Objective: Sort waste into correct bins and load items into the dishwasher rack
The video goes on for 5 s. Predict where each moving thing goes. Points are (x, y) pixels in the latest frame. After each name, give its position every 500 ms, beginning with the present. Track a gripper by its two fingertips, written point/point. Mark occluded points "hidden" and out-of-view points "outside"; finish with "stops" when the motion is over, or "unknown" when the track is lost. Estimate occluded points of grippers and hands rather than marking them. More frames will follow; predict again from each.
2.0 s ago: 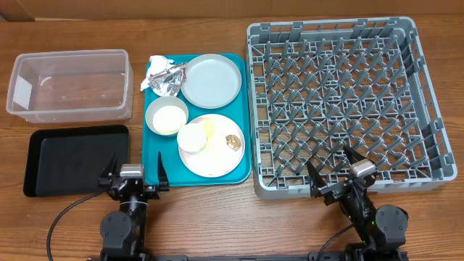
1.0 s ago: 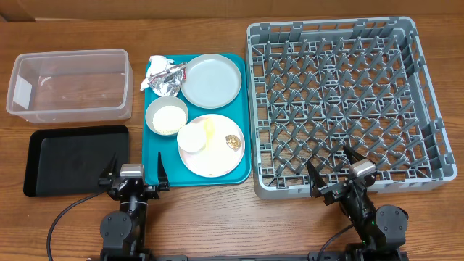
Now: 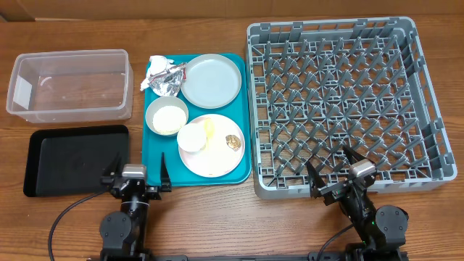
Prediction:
white cup: (192, 138) (192, 138) (192, 138) (192, 138) (192, 138) (192, 138) (192, 135) (189, 123) (190, 86) (213, 81) (245, 95)
robot's left gripper: (122, 152)/(162, 154) (139, 151)/(176, 157) (128, 144)/(170, 153) (150, 131)/(187, 133) (155, 141)/(176, 138) (169, 140)/(186, 139) (177, 144)/(181, 144) (178, 138)/(179, 138) (176, 84)/(177, 84) (210, 81)/(211, 80) (244, 95)/(244, 96)
robot's right gripper: (308, 161)/(342, 146) (306, 163)/(340, 142) (316, 154)/(352, 138) (302, 126)/(331, 122) (317, 118)/(351, 125) (315, 120)/(348, 131) (315, 122)/(348, 133) (314, 122)/(348, 134) (285, 113)/(298, 104) (274, 116)/(275, 101) (273, 106)/(273, 89)

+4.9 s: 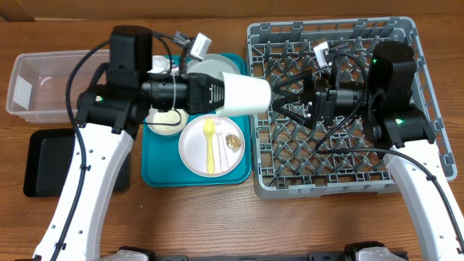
white cup: (244, 95) (250, 97) (256, 99) (262, 102) (262, 102) (261, 103) (261, 104) (258, 84) (271, 64) (355, 77) (371, 123)
robot's left gripper: (240, 94)/(240, 94) (259, 98)/(260, 98) (262, 100)/(263, 100) (258, 97)/(258, 98) (257, 98)/(258, 99) (246, 90)/(264, 102) (224, 81)/(244, 94) (166, 98)/(201, 112) (157, 101)/(195, 112) stops
robot's right gripper: (273, 106)/(274, 89) (271, 115)/(266, 93) (269, 120)/(261, 96) (272, 126)/(259, 90) (269, 117)/(261, 95) (270, 118)/(261, 95) (270, 117)/(261, 95) (266, 101)/(260, 84) (268, 65)/(279, 66) (352, 84)/(378, 93) (369, 123)/(392, 136)

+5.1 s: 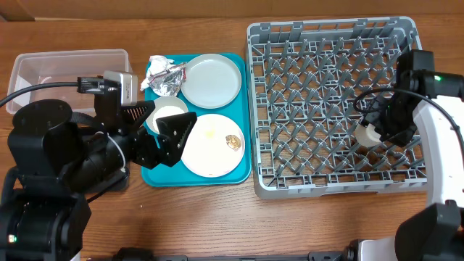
white cup: (370, 133) (364, 140) (357, 146) (357, 146) (357, 146) (359, 143) stops
robot's left gripper: (155, 105)/(194, 115) (157, 106)/(195, 115) (160, 106)/(187, 112) (157, 105)/(187, 112) (156, 107)/(189, 114) (156, 107)/(189, 114) (151, 106)/(190, 113) (116, 111)/(162, 107) (136, 122)/(175, 119) (171, 132)/(204, 134) (108, 143)/(147, 131)
robot's right gripper: (364, 125)/(386, 138) (350, 127)/(385, 146) (361, 116)/(366, 119) (354, 147)/(355, 147) (360, 142)/(360, 142) (363, 137)/(363, 137) (367, 121)/(371, 123) (296, 87)/(329, 91) (270, 94)/(304, 92) (272, 97)/(307, 96) (231, 110)/(258, 105)

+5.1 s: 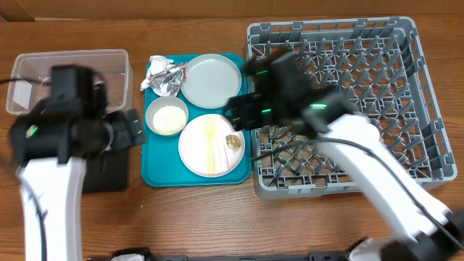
yellow plastic spoon: (210, 144) (210, 144) (210, 144) (210, 145) (222, 138) (242, 122) (262, 107) (267, 107) stops
robot's left gripper: (99, 147)/(140, 132) (67, 164)/(111, 140) (67, 160)/(109, 133) stops
robot's right gripper: (220, 117)/(246, 111) (198, 145)/(219, 142) (202, 143)/(215, 142) (207, 144)/(212, 144) (213, 134)/(216, 134) (236, 95)/(238, 95) (269, 92)/(270, 91) (251, 115)/(269, 110) (209, 130)/(220, 126) (213, 147)/(228, 143) (212, 146)/(226, 144)

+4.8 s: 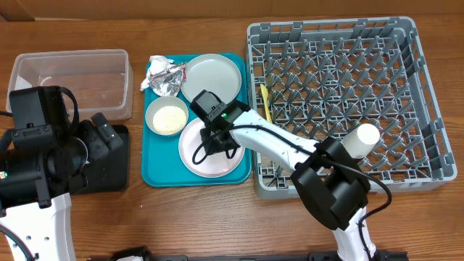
pale pink plastic fork: (221, 145) (221, 145) (223, 136) (241, 116) (253, 128) (260, 135) stops
robot's left gripper: (68, 160)/(109, 133) (68, 160)/(109, 133) (68, 160)/(109, 133) (68, 160)/(109, 133) (68, 160)/(109, 133) (68, 160)/(109, 133) (98, 134)/(138, 115) (141, 127)/(178, 122) (163, 159)/(188, 155) (170, 165)/(186, 157) (175, 169)/(186, 163)
robot's right gripper: (212, 146)/(226, 143) (217, 145)/(221, 145) (216, 135)/(219, 135) (246, 97)/(250, 96) (260, 111)/(274, 108) (254, 96)/(280, 95) (259, 89)/(299, 89) (279, 85)/(321, 89) (299, 95)/(341, 102) (298, 99)/(341, 106) (294, 99)/(337, 106)

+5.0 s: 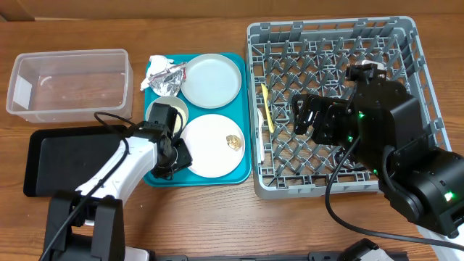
pale pink plate: (212, 146) (214, 150) (215, 153) (212, 148) (193, 144) (130, 155) (84, 171) (53, 176) (62, 169) (67, 161) (69, 157)
brown food scrap: (233, 142) (237, 147) (239, 151) (238, 149) (220, 143) (160, 147) (111, 158) (73, 164) (83, 164) hidden (121, 152)
robot's left gripper: (175, 169)/(186, 163) (187, 164)/(187, 164) (185, 168)/(185, 168) (182, 158)/(183, 158) (165, 156)/(165, 156) (97, 181)/(97, 181) (66, 205)/(66, 204) (27, 213)/(27, 213) (43, 190)/(43, 190) (30, 175)/(30, 175) (33, 167)/(34, 167)

